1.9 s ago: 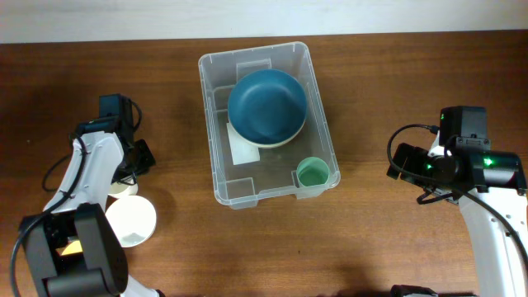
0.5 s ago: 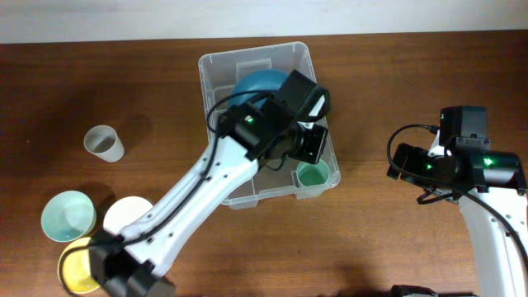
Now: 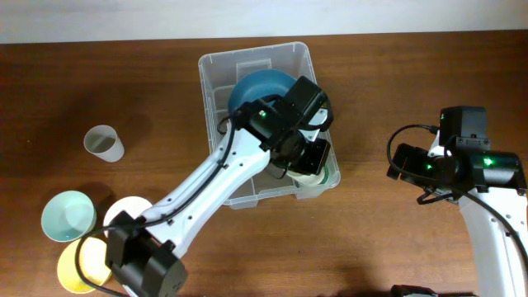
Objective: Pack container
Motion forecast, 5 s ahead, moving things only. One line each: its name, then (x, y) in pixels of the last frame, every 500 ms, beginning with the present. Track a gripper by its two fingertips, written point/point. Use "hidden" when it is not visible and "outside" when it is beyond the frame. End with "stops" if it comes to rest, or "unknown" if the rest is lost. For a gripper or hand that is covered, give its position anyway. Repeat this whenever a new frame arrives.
cream cup: (307, 168) (312, 167) (312, 167) (306, 168) (301, 169) (296, 170) stops
robot's left gripper: (317, 168)/(317, 168) (306, 167)/(328, 172) (252, 140)/(275, 142) (175, 134)/(201, 130) (161, 137)/(188, 131) (128, 119)/(161, 111) (88, 125)/(120, 113) (120, 153)/(136, 147) (127, 141)/(128, 141) (197, 108)/(199, 108) (283, 141)/(284, 141)
robot's right gripper: (393, 166)/(436, 184) (393, 166)/(436, 184) (387, 166)/(420, 178) (350, 171)/(378, 178) (323, 182)/(351, 181) (371, 177)/(408, 190) (416, 140)/(459, 163) (414, 144)/(458, 166) stops

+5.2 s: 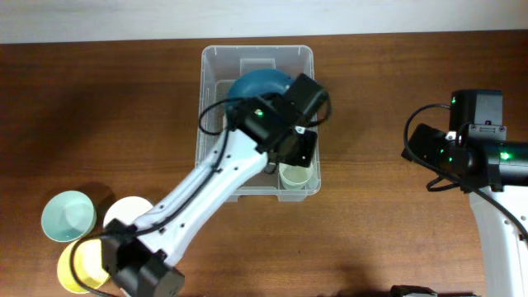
small white bowl: (130, 222) (130, 222) (130, 222) (130, 222) (130, 222) (130, 222) (130, 222) (130, 222) (132, 223) (131, 212) (148, 176)
robot's left gripper: (293, 152)/(294, 152) (296, 160)/(297, 161) (303, 165)/(304, 166) (305, 166)/(306, 166) (284, 160)/(312, 168) (142, 145)/(178, 138) (118, 195)/(150, 179) (142, 227)/(170, 210) (154, 213)/(159, 211) (155, 209)/(155, 209) (177, 150)/(177, 150)

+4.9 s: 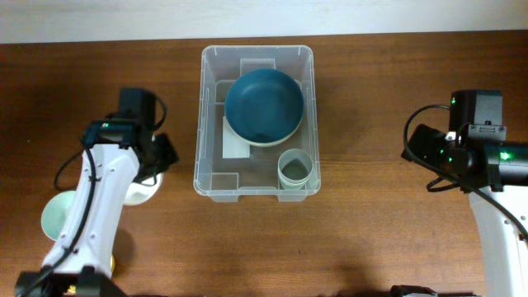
small white bowl: (136, 180) (196, 163) (232, 155) (233, 159) stops
small mint green bowl: (68, 216) (68, 216) (68, 216) (68, 216) (68, 216) (68, 216) (69, 216) (73, 214) (77, 213) (92, 154) (206, 122)
robot's left gripper: (162, 165)/(162, 165) (248, 138)/(248, 138) (254, 158)/(254, 158) (253, 166)/(262, 166) (212, 134)/(242, 131) (59, 161)/(92, 136) (77, 220)/(100, 195) (86, 212)/(104, 194) (97, 198)/(97, 198) (122, 137)/(122, 137) (236, 118)/(236, 118)

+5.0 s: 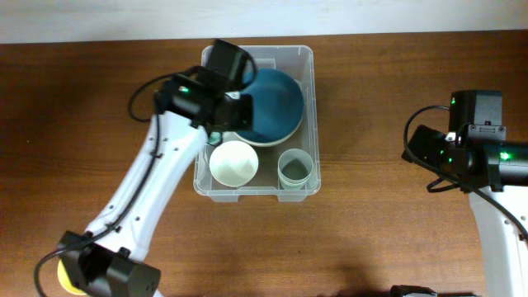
small mint green bowl: (206, 122) (228, 146) (232, 160) (231, 159) (231, 158) (231, 161) stops
robot's left gripper: (236, 118)/(236, 118) (261, 157)/(261, 157) (243, 164)/(258, 166) (195, 119)/(213, 117) (202, 113)/(219, 112) (237, 139)/(251, 139) (234, 142)/(248, 143) (170, 118)/(210, 110) (53, 205)/(75, 157) (83, 253)/(95, 211) (90, 254)/(101, 219)

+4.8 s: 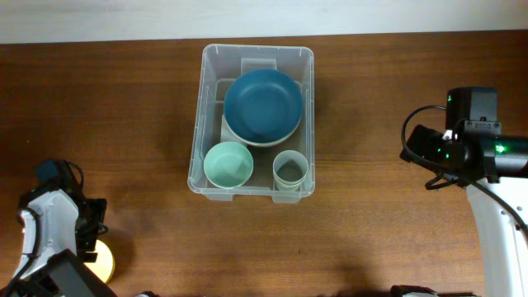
small yellow bowl: (86, 266) (87, 265) (91, 259) (94, 226) (147, 145) (208, 138) (218, 150) (220, 157) (224, 162) stops
robot's left gripper: (88, 262)/(96, 224) (95, 244)/(102, 226) (101, 239)/(101, 239) (108, 209)/(108, 209) (165, 111)/(165, 111) (244, 137)/(244, 137) (241, 157)/(241, 157) (227, 155)/(251, 161) (222, 157)/(235, 161) (155, 133)/(155, 133) (174, 163)/(174, 163)
robot's right gripper: (412, 149)/(456, 170) (412, 149)/(457, 170) (412, 149)/(457, 170) (412, 149)/(457, 170) (412, 148)/(456, 170) (412, 148)/(456, 170) (412, 148)/(457, 169) (412, 148)/(457, 169) (413, 148)/(456, 170) (412, 147)/(443, 160) (373, 126)/(373, 126)

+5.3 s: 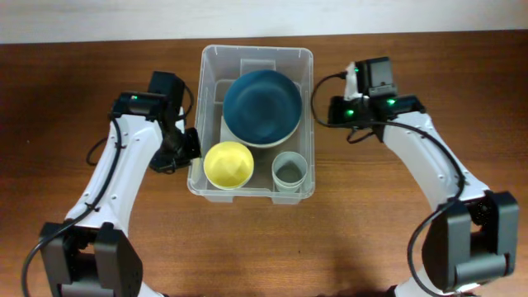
large dark blue bowl: (262, 107) (263, 107) (253, 107) (248, 108) (248, 108) (248, 108) (248, 108) (252, 107) stops
robot's left gripper: (189, 165)/(189, 165) (192, 166)/(192, 166) (192, 167)/(192, 167) (190, 167)/(190, 167) (168, 122)/(168, 122) (172, 112)/(172, 112) (174, 102)/(174, 102) (182, 98)/(182, 98) (183, 98)/(183, 98) (186, 98)/(186, 98) (187, 98)/(187, 98)
robot's right gripper: (331, 111)/(331, 111) (317, 105)/(317, 105) (303, 104)/(303, 104) (313, 122)/(315, 122) (322, 143)/(322, 143) (323, 147)/(323, 147) (321, 149)/(321, 149) (318, 151)/(318, 151) (310, 156)/(310, 156) stops

